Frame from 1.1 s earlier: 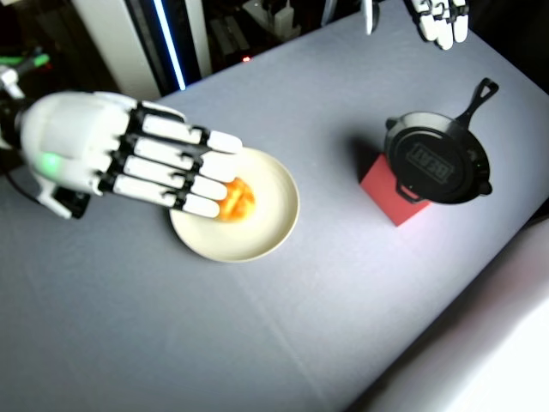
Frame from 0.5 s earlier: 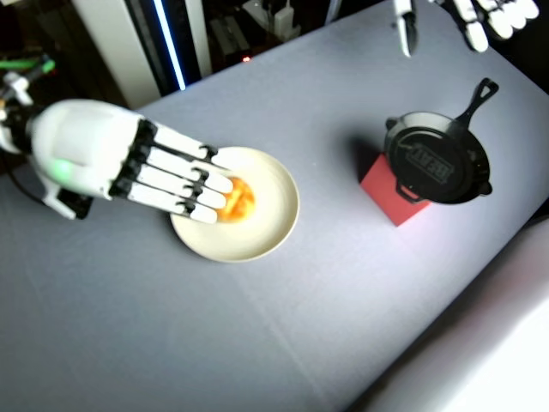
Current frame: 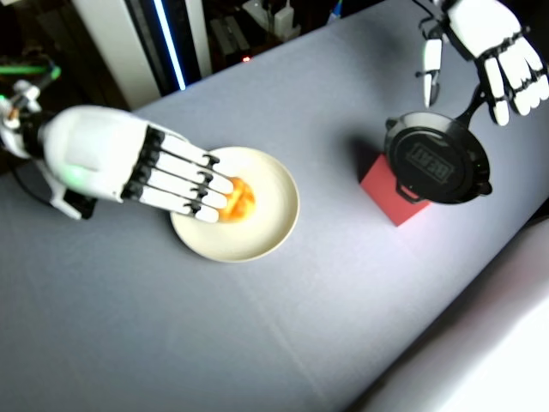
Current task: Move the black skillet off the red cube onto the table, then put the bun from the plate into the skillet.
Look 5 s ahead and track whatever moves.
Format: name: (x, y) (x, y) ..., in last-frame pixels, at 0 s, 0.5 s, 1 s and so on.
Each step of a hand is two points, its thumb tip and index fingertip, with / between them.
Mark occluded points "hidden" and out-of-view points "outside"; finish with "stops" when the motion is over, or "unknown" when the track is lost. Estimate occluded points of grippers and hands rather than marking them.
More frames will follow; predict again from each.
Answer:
black skillet: (439, 154) (436, 141) (432, 129) (395, 92) (342, 102) (328, 119) (322, 124) stops
golden bun: (232, 199) (232, 199) (232, 199) (232, 199) (232, 199) (232, 199) (232, 199) hidden hidden hidden (318, 120)
left robot hand: (199, 161)/(233, 170) (200, 161)/(234, 170) (200, 161)/(235, 170) (201, 160)/(236, 170) (201, 160)/(236, 170) (206, 171)/(241, 177) (214, 187)/(250, 189) (223, 189)/(250, 189) (255, 159)/(283, 153) (293, 123)/(326, 109) (330, 86)/(368, 64)
right robot hand: (428, 105)/(502, 123) (436, 98)/(486, 112) (443, 90)/(470, 101) (425, 64)/(439, 74) (383, 75)/(394, 85) (366, 77)/(394, 82) (355, 54)/(411, 57) (354, 46)/(410, 46) (361, 34)/(422, 36) (369, 19)/(437, 24) (377, 4)/(453, 13)

